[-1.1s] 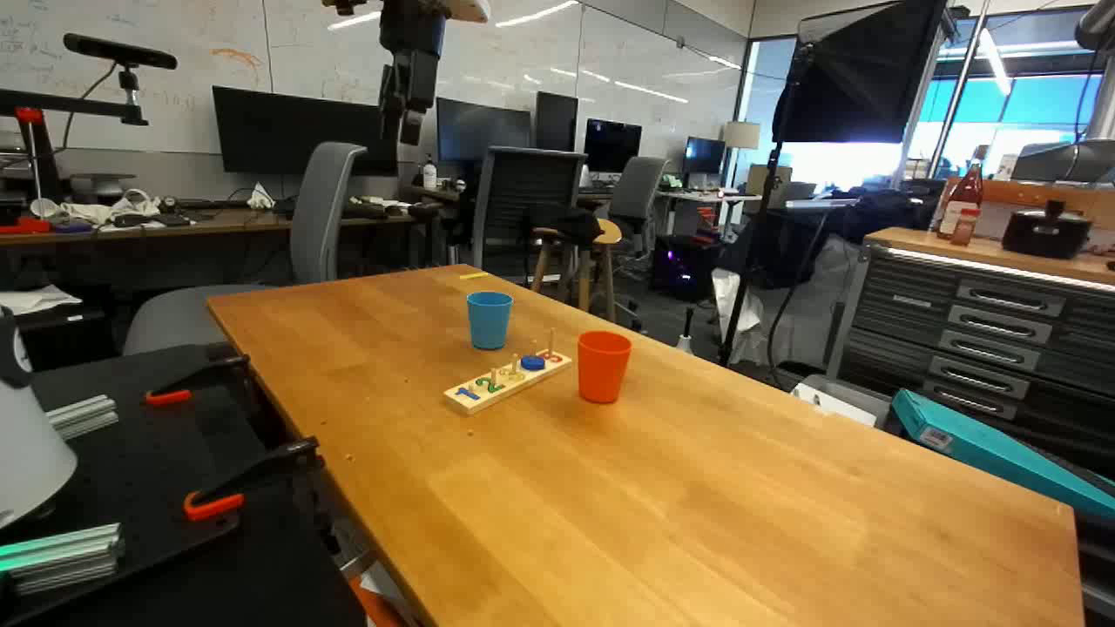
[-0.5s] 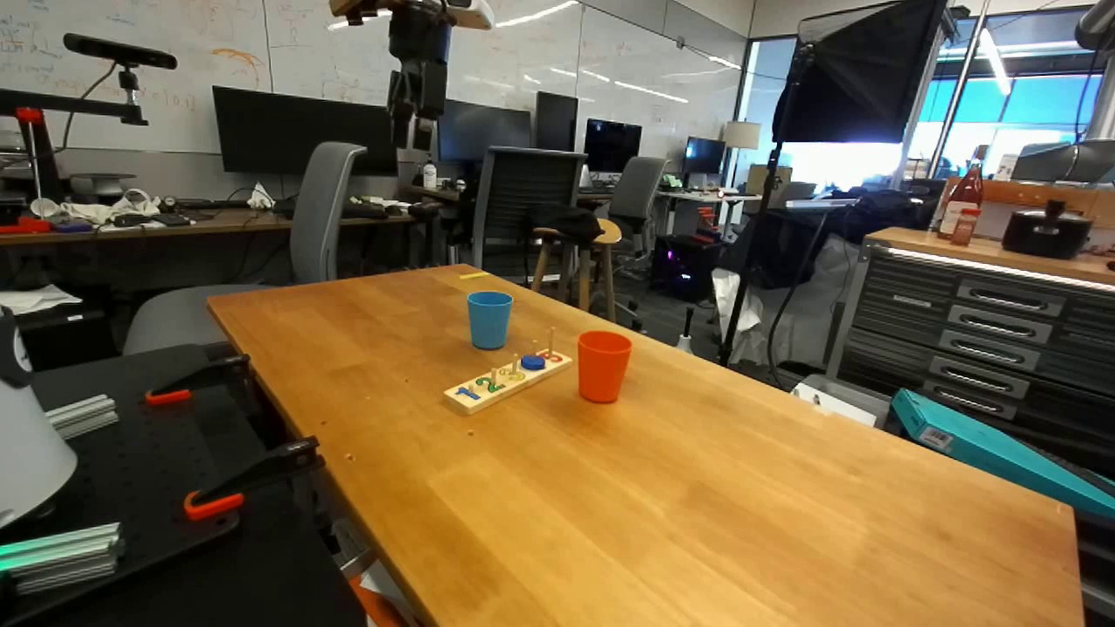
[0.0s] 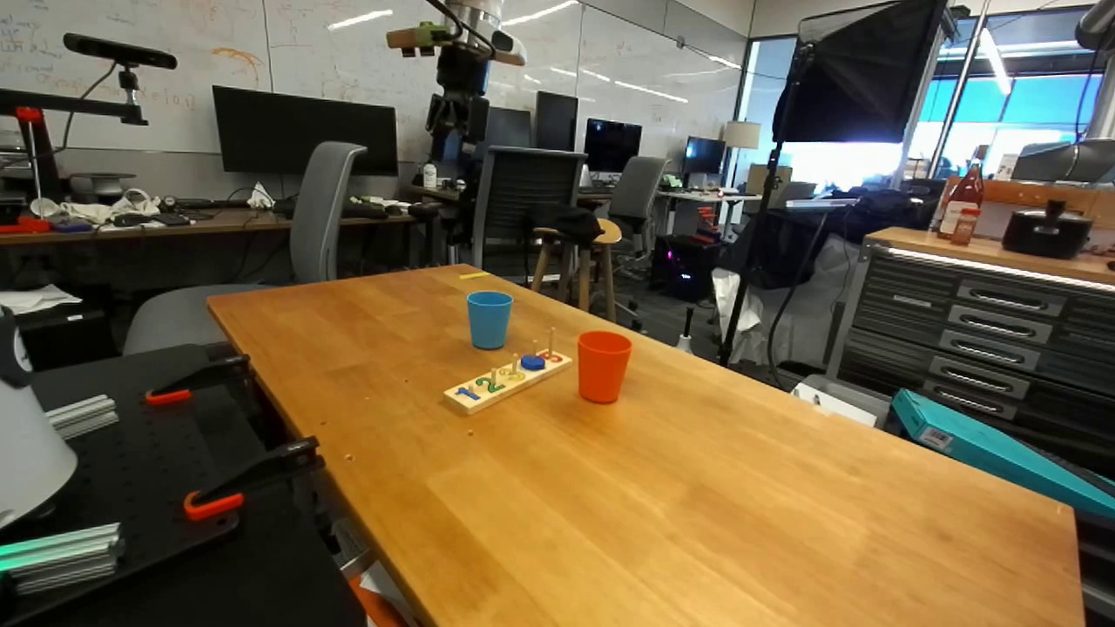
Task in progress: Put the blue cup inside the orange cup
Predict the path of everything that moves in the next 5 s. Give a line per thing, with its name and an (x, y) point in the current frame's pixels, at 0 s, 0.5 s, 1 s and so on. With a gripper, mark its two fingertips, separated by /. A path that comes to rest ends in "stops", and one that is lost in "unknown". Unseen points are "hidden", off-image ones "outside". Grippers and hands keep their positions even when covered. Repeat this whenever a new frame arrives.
blue plastic cup: (490, 320) (490, 320) (490, 320) (490, 320) (491, 321) (492, 322) (505, 313) (535, 273) (587, 214) (610, 248) (611, 283)
gripper: (463, 169)/(439, 163) (486, 221)/(460, 212) (495, 261)/(468, 251) (490, 302)/(463, 288) (484, 318)/(456, 303) (478, 316)/(464, 308) (499, 308)/(497, 307) (528, 263)/(526, 263) (583, 204)/(581, 204) (613, 236)/(611, 236) (603, 280)/(601, 279)

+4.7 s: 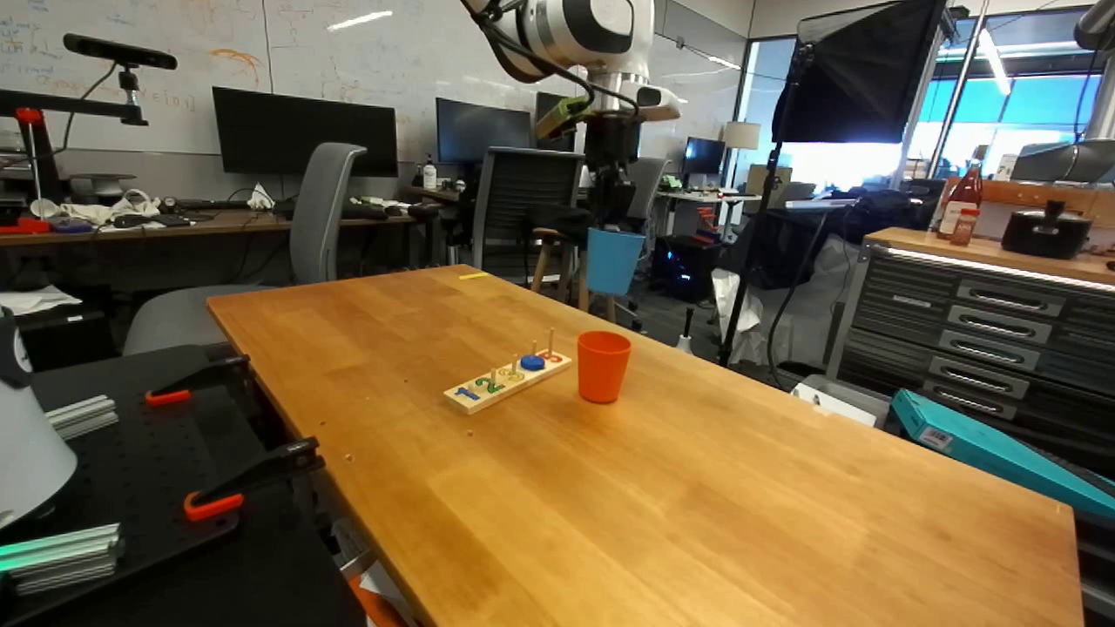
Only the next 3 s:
blue plastic cup: (611, 261) (611, 294) (615, 296) (615, 302) (611, 321) (607, 339) (605, 350)
gripper: (609, 252)/(607, 252) (606, 286)/(604, 285) (612, 285)/(611, 285) (615, 288)/(614, 288) (609, 300)/(608, 299) (609, 301)/(604, 298) (568, 225)/(554, 219)

